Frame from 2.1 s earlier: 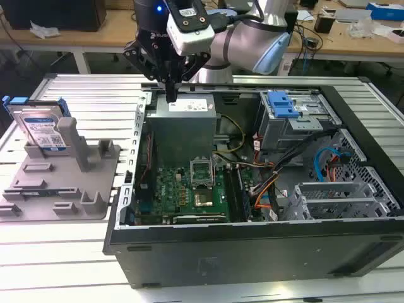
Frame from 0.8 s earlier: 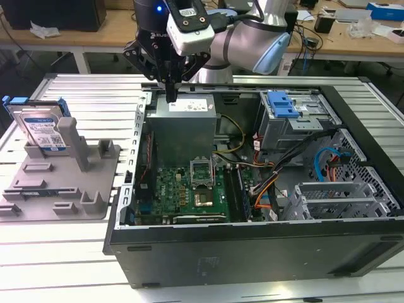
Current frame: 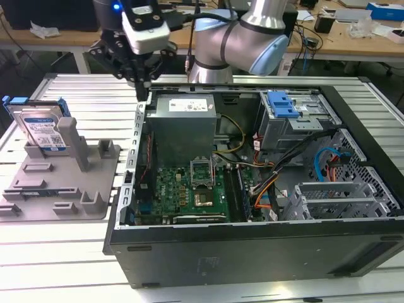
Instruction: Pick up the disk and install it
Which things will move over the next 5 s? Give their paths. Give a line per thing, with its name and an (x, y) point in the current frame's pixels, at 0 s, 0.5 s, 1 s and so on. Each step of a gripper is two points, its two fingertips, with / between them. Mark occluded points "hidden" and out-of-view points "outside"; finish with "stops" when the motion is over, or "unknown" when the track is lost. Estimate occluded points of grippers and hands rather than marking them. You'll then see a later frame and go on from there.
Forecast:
gripper: (143, 98)/(142, 98) (128, 96)/(128, 96) (112, 93)/(111, 93) (97, 90)/(97, 90) (86, 87)/(86, 87) (72, 84)/(72, 84) (58, 81)/(57, 81) (43, 78)/(43, 78) (38, 77)/(37, 77) stops

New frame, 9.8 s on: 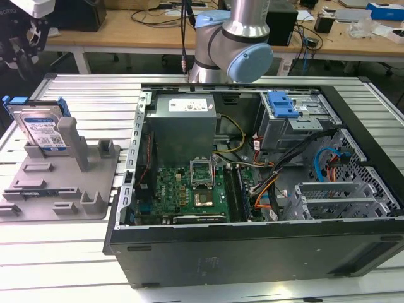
gripper: (33, 77)/(28, 79) (38, 74)/(21, 81) (37, 74)/(21, 82) (37, 73)/(20, 83) (36, 73)/(21, 84) (34, 74)/(23, 85) (34, 74)/(23, 85) (37, 74)/(26, 85) (38, 74)/(27, 85) (33, 74)/(23, 86) (26, 75)/(17, 86)

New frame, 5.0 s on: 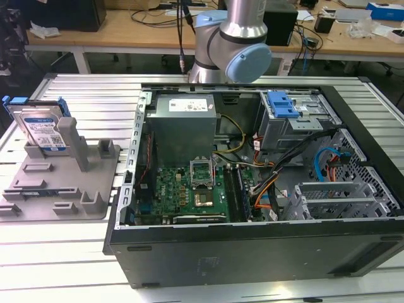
gripper: (26, 75)/(17, 86) (19, 75)/(9, 87) (19, 76)/(9, 87) (20, 76)/(9, 87) (20, 77)/(10, 89) (21, 79)/(10, 90) (21, 81)/(11, 92) (21, 83)/(11, 94) (22, 84)/(12, 96) stops

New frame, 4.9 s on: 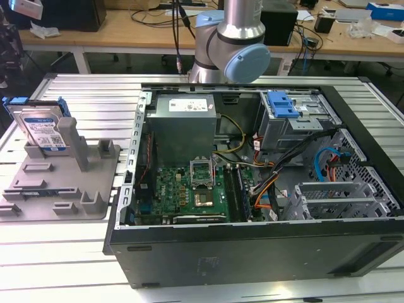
gripper: (22, 86)/(13, 98) (23, 87)/(14, 99) (23, 88)/(15, 100) (23, 89)/(16, 101) (24, 91)/(16, 102) (24, 91)/(17, 103) (25, 92)/(17, 104) (26, 93)/(17, 105) (26, 94)/(18, 106) (26, 96)/(18, 108) (27, 98)/(19, 110)

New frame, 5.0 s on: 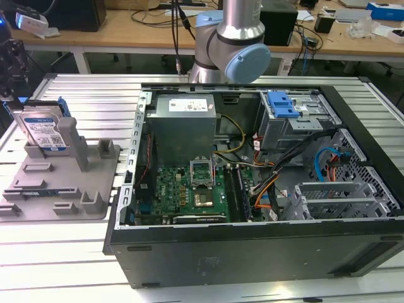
gripper: (27, 98)/(19, 110) (28, 100)/(20, 112) (29, 102)/(21, 114) (30, 104)/(22, 116) (31, 108)/(25, 118) stops

